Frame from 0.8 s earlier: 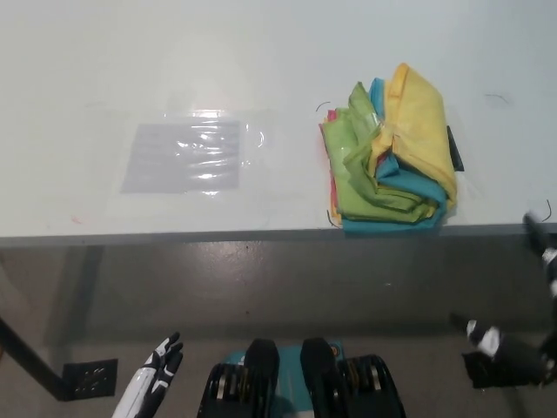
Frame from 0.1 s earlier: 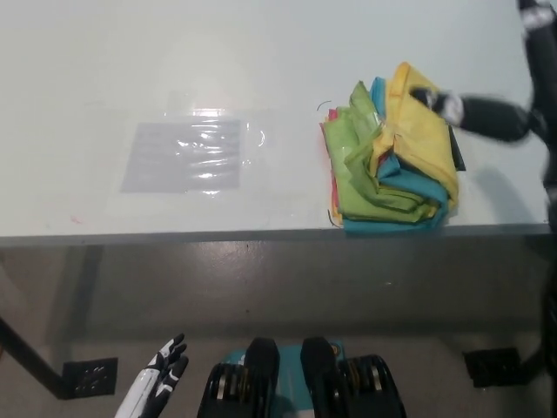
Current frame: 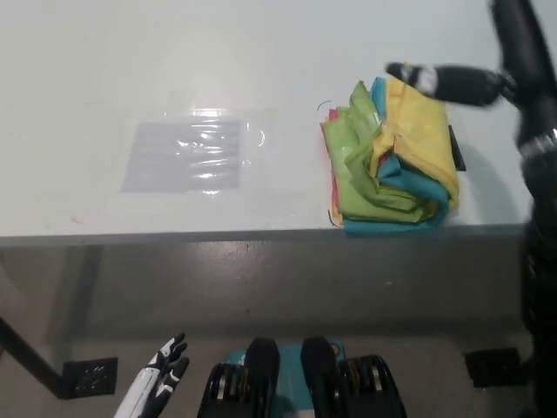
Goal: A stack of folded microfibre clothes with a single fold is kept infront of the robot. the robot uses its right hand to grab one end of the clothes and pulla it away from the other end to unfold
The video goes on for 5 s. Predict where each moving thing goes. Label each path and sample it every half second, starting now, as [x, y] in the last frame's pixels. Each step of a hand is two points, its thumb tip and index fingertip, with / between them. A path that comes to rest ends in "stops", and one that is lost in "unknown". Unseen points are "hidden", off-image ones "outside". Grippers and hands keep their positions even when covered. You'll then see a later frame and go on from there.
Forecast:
stack of colourful microfibre cloths: [392, 158] [392, 158] [392, 158] [392, 158] [392, 158] [392, 158] [393, 158] [397, 163] [398, 164] [398, 161] [410, 164]
left robot hand: [186, 359]/[183, 334] [190, 354]/[185, 327] [190, 351]/[186, 324] [191, 349]/[186, 321] [192, 347]/[189, 318] [198, 340]/[195, 310] [199, 337]/[196, 307] [201, 330]/[197, 301] [203, 323]/[199, 294] [205, 319]/[200, 289] [204, 327]/[198, 300]
right robot hand: [388, 68]/[466, 0] [342, 100]/[375, 3] [347, 112]/[377, 18] [354, 124]/[381, 31] [348, 117]/[373, 23] [349, 130]/[378, 42] [352, 158]/[383, 84] [375, 140]/[394, 101] [393, 118]/[404, 106] [411, 97]/[418, 92] [460, 115]/[466, 106]

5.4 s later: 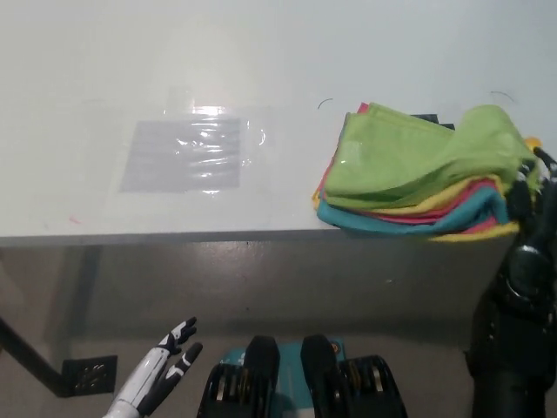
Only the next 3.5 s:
stack of colourful microfibre cloths: [430, 175] [433, 177] [433, 177] [441, 185] stops
left robot hand: [200, 345]/[194, 319] [194, 353]/[188, 328] [191, 351]/[184, 325] [190, 353]/[184, 327] [191, 355]/[184, 331] [190, 360]/[183, 334] [191, 352]/[187, 325] [193, 340]/[192, 310]
right robot hand: [526, 164]/[535, 150] [540, 162]/[555, 153] [525, 128]/[555, 96] outside outside [514, 223]/[555, 165] [404, 368]/[474, 279] [374, 414]/[401, 317]

